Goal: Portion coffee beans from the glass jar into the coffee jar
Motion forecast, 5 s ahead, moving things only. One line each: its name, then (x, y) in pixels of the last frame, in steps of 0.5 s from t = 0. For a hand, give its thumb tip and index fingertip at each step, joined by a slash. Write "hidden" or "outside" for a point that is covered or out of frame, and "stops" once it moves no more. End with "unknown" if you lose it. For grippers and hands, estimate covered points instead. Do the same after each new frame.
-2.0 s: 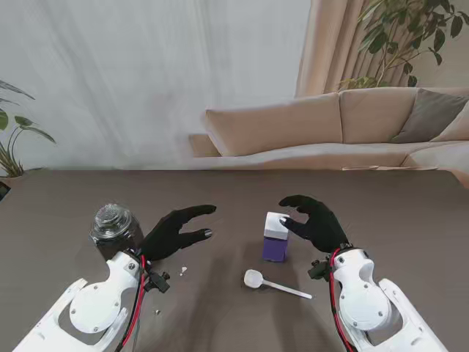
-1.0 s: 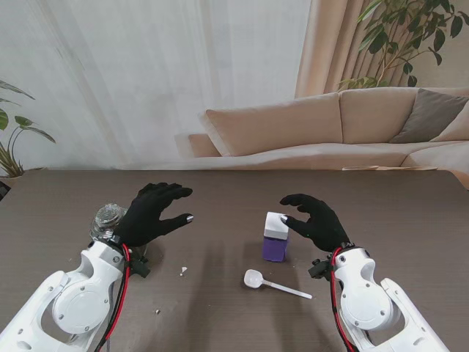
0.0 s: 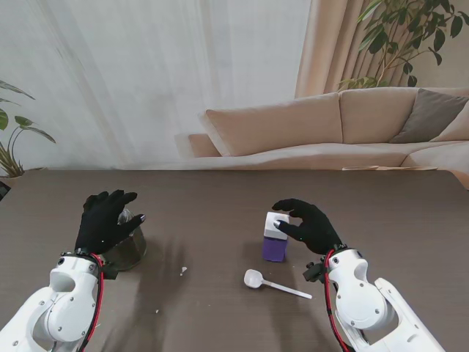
glass jar of coffee beans: (120, 241) (121, 241) (130, 238) (152, 232) (175, 227) (195, 227) (210, 228) (217, 231) stops
clear glass lid: (111, 219) (114, 219) (125, 216) (149, 210) (173, 206) (193, 205) (209, 206) (217, 209) stops
left hand: (144, 218)/(137, 195) (143, 222)/(135, 201) (152, 219)/(144, 200) (174, 214)/(168, 196) (197, 211)/(195, 194) (217, 214)/(216, 196) (232, 216)/(233, 198) (239, 219)/(242, 202) (241, 220)/(244, 203) (238, 215)/(242, 198) (231, 215)/(239, 194)

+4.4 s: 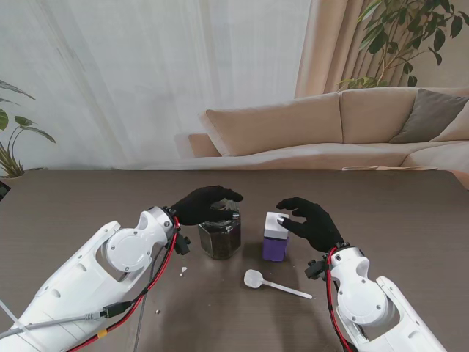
clear glass lid: (219, 209) (219, 209) (219, 209) (218, 208) (218, 206) (219, 207) (219, 207) (220, 207) (220, 206) (215, 202) (204, 198)
left hand: (239, 215)/(243, 199) (232, 215)/(240, 195) (226, 215)/(237, 191) (217, 218)/(234, 194) (215, 217)/(234, 196) (217, 219)/(233, 197) (219, 220)/(233, 197) (222, 219)/(232, 195) (224, 219)/(232, 193) (220, 214)/(226, 187) (210, 211)/(215, 182)

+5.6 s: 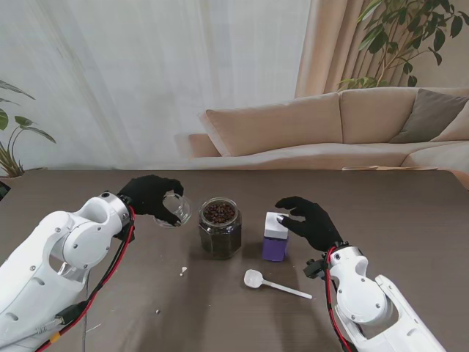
clear glass lid: (172, 210) (167, 231) (166, 248) (165, 253) stops
left hand: (180, 224)/(182, 194) (176, 243)/(176, 215) (174, 258)/(172, 232) (173, 263)/(173, 237) (172, 263)/(172, 238) (173, 257)/(173, 232) (175, 252)/(174, 227) (178, 241)/(177, 215) (183, 234)/(184, 205) (184, 231)/(185, 200) (186, 231)/(188, 201)
right hand: (278, 218)/(276, 205) (279, 214)/(278, 201) (280, 213)/(279, 199) (280, 213)/(279, 200) (279, 213)/(278, 202) (279, 213)/(278, 202) (279, 213)/(278, 202) (279, 213)/(278, 202) (277, 217)/(276, 203) (270, 228)/(269, 204) (263, 230)/(261, 204)

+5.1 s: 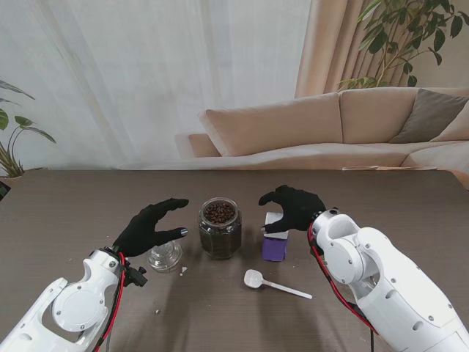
purple square jar: (275, 246) (275, 246) (277, 246) (277, 236) (263, 210) (237, 200) (225, 206) (222, 203) (223, 199) (223, 198) (221, 202)
white square cap: (277, 225) (277, 225) (278, 226) (278, 215) (268, 188) (246, 179) (231, 185) (227, 183) (227, 179) (228, 177) (230, 180)
left hand: (187, 232)/(188, 202) (190, 232)/(191, 203) (191, 233)/(192, 205) (196, 235)/(197, 204) (209, 232)/(213, 193) (219, 224)/(223, 177) (226, 221)/(223, 177) (231, 220)/(218, 182) (234, 217)/(219, 179) (236, 216)/(219, 178) (234, 221)/(218, 181)
right hand: (262, 230)/(259, 204) (263, 238)/(259, 212) (269, 244)/(264, 221) (269, 235)/(265, 210) (257, 211)/(255, 182) (232, 203)/(233, 169) (216, 211)/(219, 174) (212, 208)/(215, 172) (210, 203)/(218, 166) (210, 201)/(220, 163) (214, 205)/(224, 165)

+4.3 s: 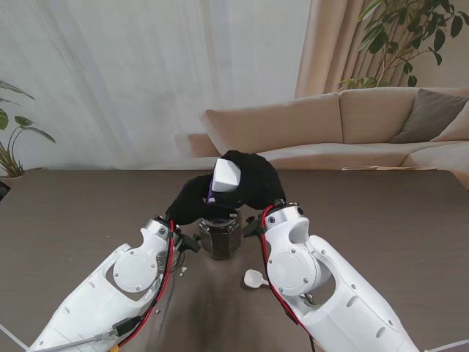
purple square jar: (224, 197) (221, 201) (219, 205) (219, 206) (220, 206) (221, 206) (220, 206) (217, 206) (213, 209) (211, 213) (210, 215)
white square cap: (227, 176) (229, 179) (232, 182) (232, 183) (231, 182) (230, 183) (231, 183) (231, 184) (228, 190) (226, 196) (225, 198)
left hand: (237, 215)/(219, 177) (235, 220)/(218, 180) (232, 224)/(218, 184) (233, 225)/(218, 184) (234, 224)/(219, 183) (236, 223)/(219, 183) (235, 222)/(218, 182) (231, 222)/(216, 183) (226, 227)/(212, 187) (222, 233)/(209, 192) (221, 235)/(208, 193)
right hand: (209, 200)/(219, 163) (213, 204)/(223, 165) (216, 207)/(227, 167) (217, 207)/(228, 166) (216, 207)/(228, 166) (216, 208)/(228, 166) (216, 207)/(222, 168) (219, 207)/(217, 171) (224, 210)/(220, 172) (226, 211)/(222, 179) (226, 198)/(235, 181)

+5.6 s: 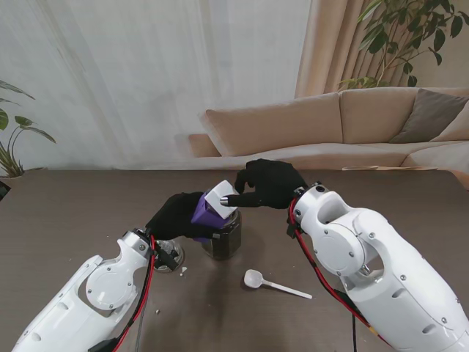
white square cap: (224, 199) (224, 199) (226, 199) (226, 198) (227, 198) (228, 197) (229, 197) (229, 198) (229, 197) (229, 193) (232, 188)
right hand: (221, 201)/(238, 192) (230, 211)/(225, 182) (232, 216)/(220, 171) (223, 191)/(244, 181) (220, 197)/(239, 183) (223, 193)/(235, 172) (228, 180)/(243, 169) (218, 198)/(243, 190) (226, 212)/(229, 180) (222, 212)/(228, 177) (224, 206)/(234, 172)

